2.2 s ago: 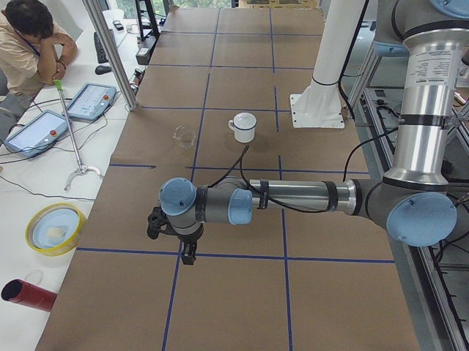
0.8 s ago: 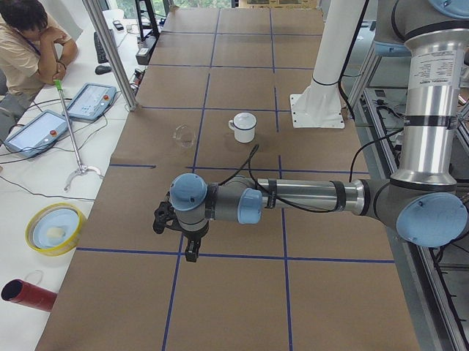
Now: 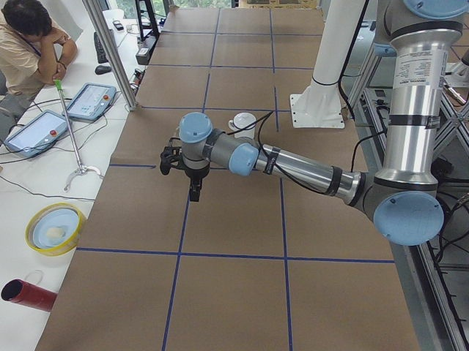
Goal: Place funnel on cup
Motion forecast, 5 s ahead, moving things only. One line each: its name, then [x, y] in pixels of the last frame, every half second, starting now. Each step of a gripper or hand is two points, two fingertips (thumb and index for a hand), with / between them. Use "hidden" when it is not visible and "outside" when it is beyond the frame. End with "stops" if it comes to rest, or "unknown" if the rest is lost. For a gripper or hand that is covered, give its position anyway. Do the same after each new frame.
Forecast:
white round lid: [245, 120] [245, 120] [245, 120] [245, 120] [245, 120] [245, 120] [245, 120] [246, 117] [245, 121] [242, 133] [239, 144]
human hand on the right: [42, 36]/[45, 31] [42, 36]/[45, 31] [42, 36]/[45, 31] [42, 36]/[45, 31] [42, 36]/[45, 31] [42, 36]/[46, 32] [41, 37]/[46, 33] [40, 38]/[45, 35] [41, 38]/[48, 33] [42, 35]/[53, 27] [43, 33]/[57, 22]
robot's left gripper: [196, 199]/[200, 176] [211, 160]/[211, 141] [224, 129]/[221, 114] [238, 119]/[234, 107] [242, 120]/[238, 109] [246, 121]/[242, 110] [246, 121]/[243, 113] [246, 119]/[244, 115] [243, 112]/[241, 108] [240, 127]/[237, 122] [240, 146]/[238, 141]

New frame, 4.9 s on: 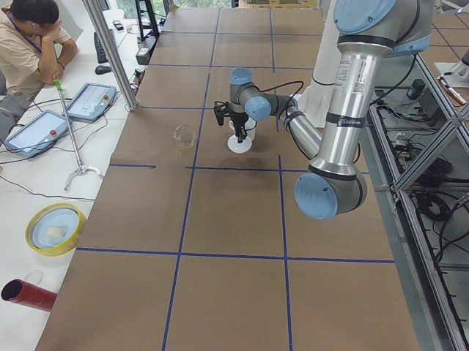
white round lid: [240, 143] [239, 149] [238, 155] [237, 159] stops
human hand on the right: [42, 34]/[57, 22] [43, 32]/[56, 21] [44, 30]/[54, 20] [43, 29]/[51, 19] [39, 25]/[44, 18] [38, 21]/[40, 10] stops
robot's left gripper: [240, 143]/[238, 138] [239, 156]/[237, 150] [237, 158]/[235, 153] [241, 151]/[235, 138] [226, 137]/[218, 123] [205, 131]/[192, 116] [193, 129]/[179, 116] [184, 129]/[170, 116] [184, 133]/[170, 120] [186, 136]/[174, 125] [184, 134]/[174, 126]

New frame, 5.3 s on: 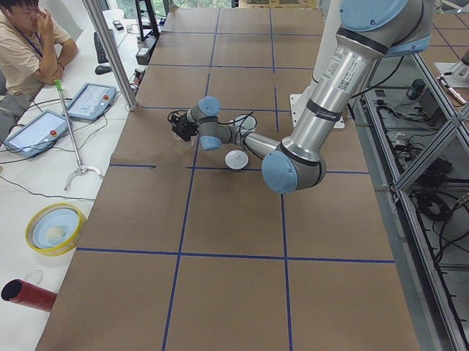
clear glass funnel: [185, 137] [185, 135] [196, 125] [210, 115] [229, 113] [245, 112] [250, 113] [251, 115] [249, 118] stops
robot's left gripper: [181, 133]/[175, 127] [178, 129]/[177, 128] [182, 113]/[181, 112] [200, 108]/[200, 108] [223, 111]/[222, 111] [233, 106]/[232, 106] [240, 108]/[239, 108] [242, 112]/[241, 112] [240, 115]/[239, 115] [244, 117]/[235, 113] [238, 118]/[228, 109]

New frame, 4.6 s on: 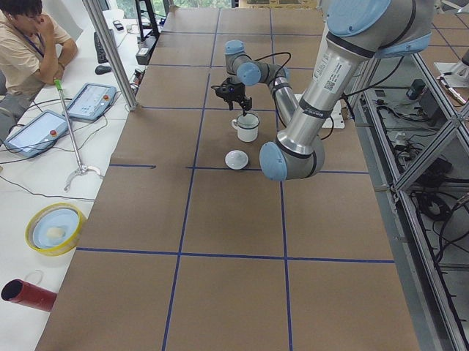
robot's left gripper: [245, 116]/[233, 111] [234, 121]/[225, 111] [211, 155]/[208, 139] [193, 211]/[198, 191] [193, 253]/[200, 228] [194, 257]/[201, 231] [198, 256]/[204, 230] [202, 257]/[207, 231] [204, 259]/[210, 233] [204, 263]/[210, 235] [206, 265]/[211, 237]

